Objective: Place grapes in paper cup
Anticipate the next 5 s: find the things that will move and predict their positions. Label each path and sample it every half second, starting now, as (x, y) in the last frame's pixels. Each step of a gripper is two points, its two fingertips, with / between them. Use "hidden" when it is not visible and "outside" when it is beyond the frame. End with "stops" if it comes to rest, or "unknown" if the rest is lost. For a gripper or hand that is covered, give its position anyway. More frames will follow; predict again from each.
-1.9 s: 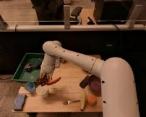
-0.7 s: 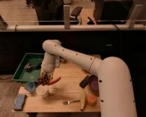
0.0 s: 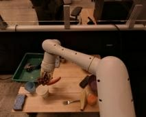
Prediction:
bunch of dark red grapes: (44, 80) (41, 81) (38, 83) (37, 84) (37, 84) (39, 84) (41, 88) stops
robot's right gripper: (45, 81)/(43, 81) (42, 81)/(40, 81) (39, 83)/(38, 83) (39, 84)/(36, 84) (44, 85)/(32, 84) (48, 84)/(29, 83) stops

